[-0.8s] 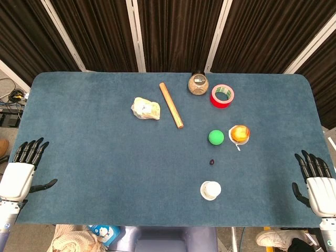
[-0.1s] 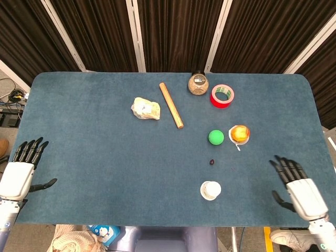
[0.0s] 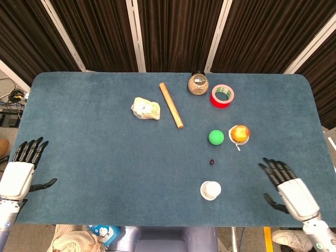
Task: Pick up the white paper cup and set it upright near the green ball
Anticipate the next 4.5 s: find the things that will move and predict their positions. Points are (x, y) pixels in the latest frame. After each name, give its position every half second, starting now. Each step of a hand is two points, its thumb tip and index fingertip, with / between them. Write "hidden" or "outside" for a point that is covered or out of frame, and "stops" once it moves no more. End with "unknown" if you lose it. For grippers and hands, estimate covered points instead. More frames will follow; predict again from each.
white paper cup: (211, 190) (211, 190) (211, 190) (212, 192) (213, 192) (211, 183) (209, 171) (212, 164) (214, 159) (214, 157)
right robot hand: (265, 194)/(259, 164) (241, 203)/(227, 177) (227, 206)/(210, 182) (220, 203)/(208, 185) (218, 199)/(208, 186) (215, 190)/(207, 176) (212, 177)/(205, 163) (215, 170)/(208, 156) (224, 171)/(214, 149) (246, 175)/(237, 149)

